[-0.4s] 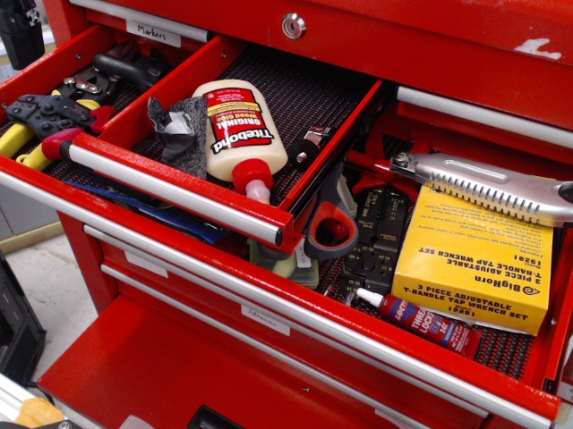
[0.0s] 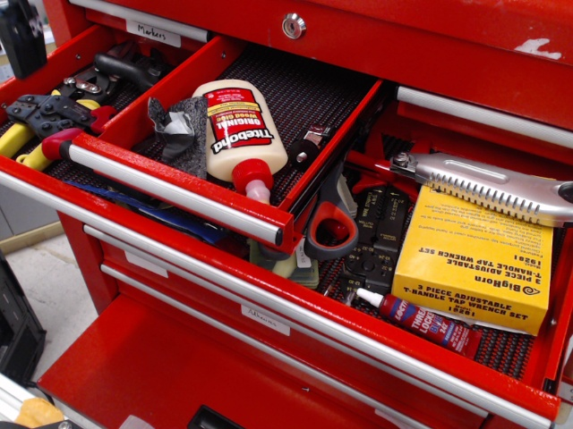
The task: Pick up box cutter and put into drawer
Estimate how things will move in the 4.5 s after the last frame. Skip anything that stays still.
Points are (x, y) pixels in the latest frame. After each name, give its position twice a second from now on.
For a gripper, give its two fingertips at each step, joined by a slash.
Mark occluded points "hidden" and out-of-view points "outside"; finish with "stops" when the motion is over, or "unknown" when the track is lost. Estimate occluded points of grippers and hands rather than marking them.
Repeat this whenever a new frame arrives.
silver box cutter: (492, 187) (492, 187) (492, 187) (492, 187) (492, 187) (492, 187) (488, 190) (484, 193) (472, 203) (456, 203)
black robot gripper: (0, 99)/(31, 73) (148, 113)/(189, 81) (295, 128)/(346, 88) (447, 173)/(510, 136) (473, 197)/(537, 171) (454, 196)/(518, 173) (443, 201)/(504, 176) (436, 210)/(493, 183) (431, 221)/(480, 195) (420, 214)/(471, 192)

